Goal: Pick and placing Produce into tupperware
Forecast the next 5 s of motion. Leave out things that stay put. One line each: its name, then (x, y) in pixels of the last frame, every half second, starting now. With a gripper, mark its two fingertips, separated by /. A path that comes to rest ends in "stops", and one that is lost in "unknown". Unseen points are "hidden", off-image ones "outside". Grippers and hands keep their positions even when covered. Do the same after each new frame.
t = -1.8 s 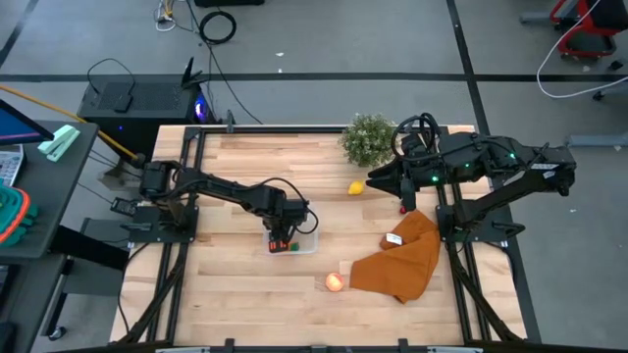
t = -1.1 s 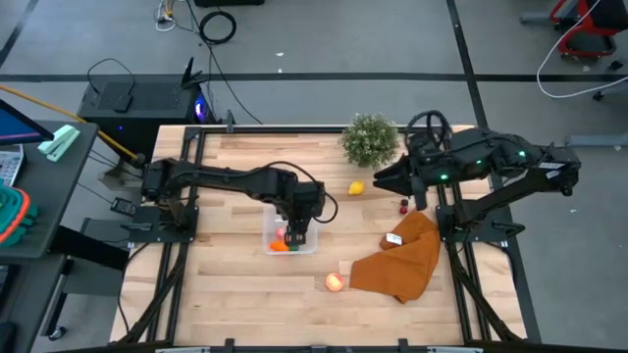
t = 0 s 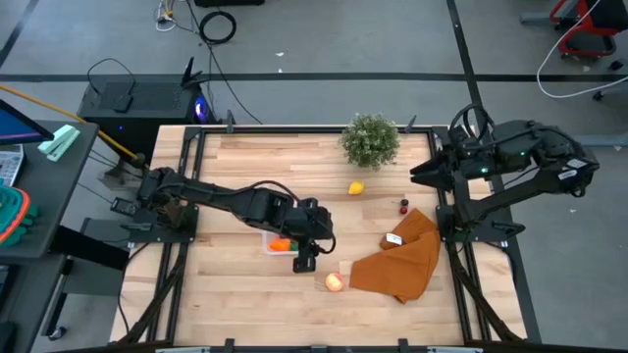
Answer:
robot's left gripper: (324, 238)/(324, 251) (332, 255)/(331, 267) (340, 274)/(337, 289) (341, 269)/(335, 286) (340, 271)/(333, 290) (341, 271)/(333, 292) (342, 272)/(333, 293) (341, 273)/(332, 293) (340, 276)/(333, 290) (357, 256)/(352, 273) (341, 234)/(338, 250)
robot's right gripper: (411, 180)/(410, 174) (422, 201)/(420, 194) (440, 197)/(437, 189) (436, 196)/(434, 188) stops

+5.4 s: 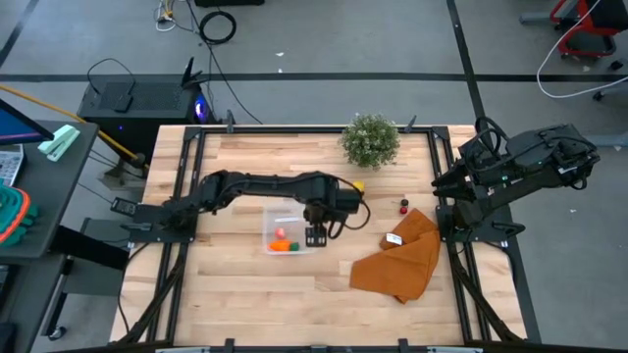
robot's left gripper: (315, 218)/(316, 233) (314, 211)/(315, 227) (304, 207)/(306, 222) (287, 217)/(288, 232) (286, 211)/(287, 226) (288, 217)/(289, 231) (291, 218)/(291, 232) (291, 221)/(291, 235) (290, 222)/(291, 237) (306, 208)/(305, 225) (349, 188)/(351, 204)
robot's right gripper: (432, 194)/(430, 187) (432, 194)/(430, 187) (432, 194)/(430, 187) (425, 191)/(425, 185) (415, 190)/(415, 184) stops

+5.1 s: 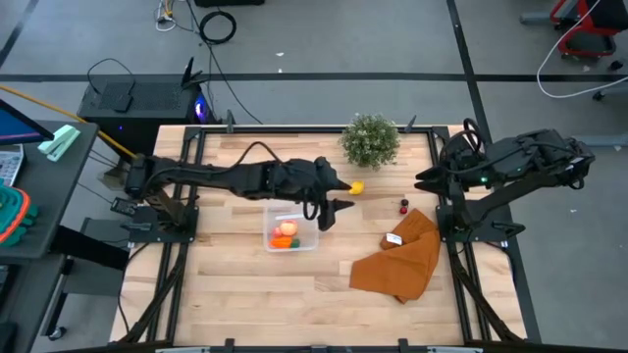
robot's left gripper: (351, 188)/(354, 203) (308, 175)/(313, 187) (278, 172)/(282, 183) (276, 177)/(279, 188) (277, 176)/(280, 187) (276, 170)/(280, 180) stops
robot's right gripper: (415, 185)/(415, 179) (413, 186)/(415, 180) (386, 197)/(390, 192) (400, 194)/(407, 193) (398, 200)/(411, 199) (396, 205)/(408, 204) (396, 206)/(409, 205) (396, 207)/(408, 207) (395, 209)/(407, 210) stops

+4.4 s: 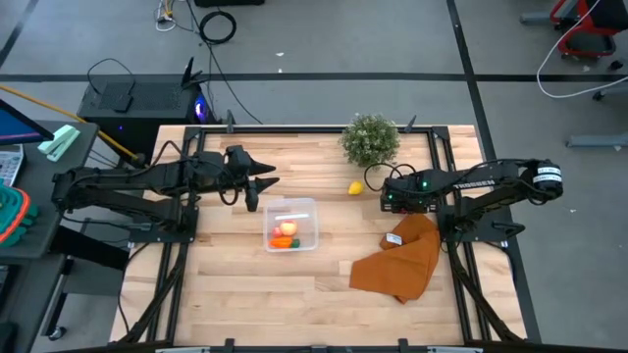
robot's left gripper: (276, 168)/(279, 178) (276, 168)/(280, 178) (276, 168)/(280, 178) (276, 168)/(279, 178) (276, 168)/(279, 178) (276, 168)/(279, 178) (276, 168)/(279, 179) (256, 160)/(260, 170) (243, 151)/(247, 161) stops
robot's right gripper: (395, 209)/(405, 210) (396, 210)/(404, 211) (397, 210)/(403, 210) (397, 211)/(402, 211) (390, 213)/(395, 213) (365, 214)/(370, 214) (329, 202)/(333, 201) (303, 209)/(306, 206) (290, 213)/(292, 210) (291, 218)/(294, 215) (293, 230)/(295, 226)

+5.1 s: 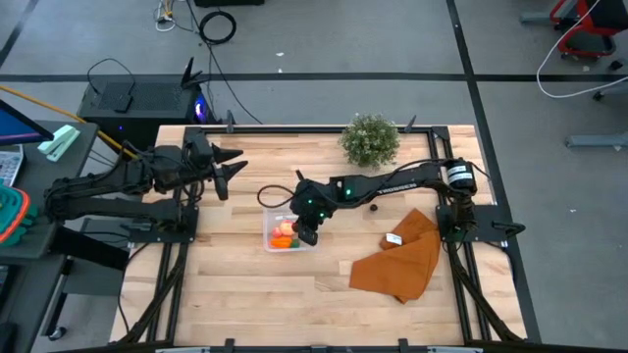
robot's right gripper: (294, 231)/(295, 226) (299, 224)/(300, 219) (301, 224)/(301, 219) (303, 225)/(303, 220) (303, 227)/(303, 221) (305, 231)/(305, 225) (306, 231)/(305, 225) (302, 233)/(302, 228) (301, 235)/(300, 228) (302, 226)/(303, 216) (333, 204)/(337, 196)

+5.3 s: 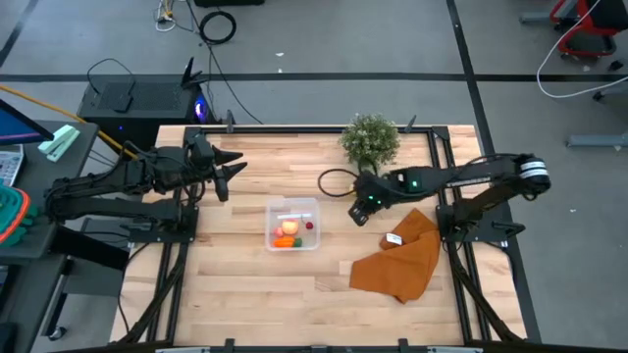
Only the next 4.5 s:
robot's right gripper: (353, 206)/(359, 199) (364, 215)/(370, 209) (365, 214)/(376, 207) (366, 211)/(376, 204) (364, 216)/(375, 210) (364, 216)/(372, 211) (366, 214)/(370, 212) (355, 211)/(359, 208) (328, 211)/(331, 207) (293, 216)/(294, 211)

